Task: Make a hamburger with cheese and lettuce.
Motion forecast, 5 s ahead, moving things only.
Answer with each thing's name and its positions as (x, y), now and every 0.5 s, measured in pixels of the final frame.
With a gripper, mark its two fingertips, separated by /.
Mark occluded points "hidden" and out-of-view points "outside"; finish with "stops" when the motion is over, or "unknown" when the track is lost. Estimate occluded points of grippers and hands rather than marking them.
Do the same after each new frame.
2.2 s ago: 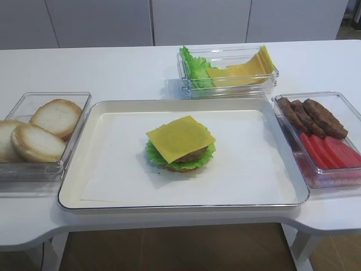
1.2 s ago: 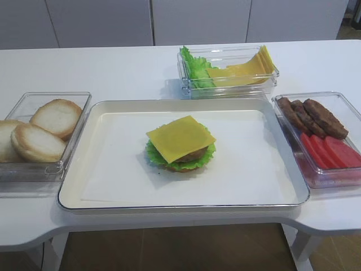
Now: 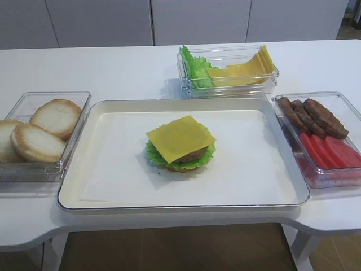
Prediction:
sesame top bun: (38, 143) (38, 143) (38, 143) (38, 143) (39, 143) (40, 142) (41, 141) (40, 132) (35, 116) (35, 93) (46, 74)
robot's left gripper: outside outside/(17, 131) (1, 141)/(25, 125) (7, 153)/(32, 136) (13, 156)/(37, 140) (24, 156)/(42, 144) (27, 154)/(39, 146) (25, 144)/(36, 136) (16, 126)/(28, 119) outside/(13, 83) (24, 73)/(39, 76)

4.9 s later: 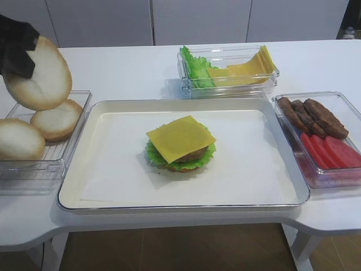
sesame top bun: (37, 73) (74, 74) (134, 42) (174, 73) (201, 94) hidden hidden hidden (171, 122) (176, 124) (179, 123)
robot's left gripper: (16, 74)/(30, 75) (59, 58)/(72, 70) (117, 35)/(126, 51) (183, 53)/(186, 70) (194, 82)/(195, 96) (170, 74)/(173, 87) (160, 84)/(164, 97) (160, 97)/(162, 109) (169, 104)/(170, 116) (176, 100)/(177, 111) (177, 104)/(178, 116)

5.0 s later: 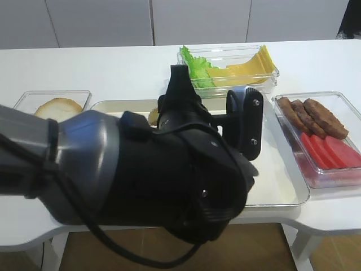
robot's left gripper: (178, 103)/(179, 114) (176, 104)/(178, 115) (177, 104)/(178, 115) (174, 105)/(176, 117) (172, 106)/(175, 122) (175, 108)/(178, 124) (174, 112)/(179, 135) (174, 111)/(180, 137) (177, 114)/(185, 145) (176, 109)/(186, 147) (173, 108)/(182, 146)

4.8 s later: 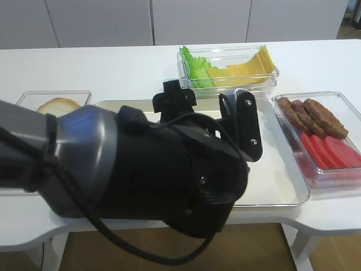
robot's left gripper: (174, 108)/(183, 146) (174, 108)/(185, 146) (175, 111)/(187, 149) (174, 109)/(187, 147) (178, 119)/(193, 158) (174, 120)/(191, 160) (177, 127)/(195, 167) (178, 127)/(196, 167) (178, 121)/(199, 163) (158, 107)/(185, 149) (99, 105)/(134, 136)

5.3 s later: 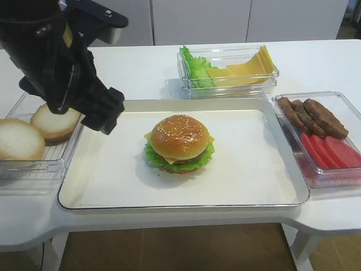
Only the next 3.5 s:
robot's left gripper: (68, 109)/(107, 128) (12, 115)/(56, 126) outside outside outside outside outside outside

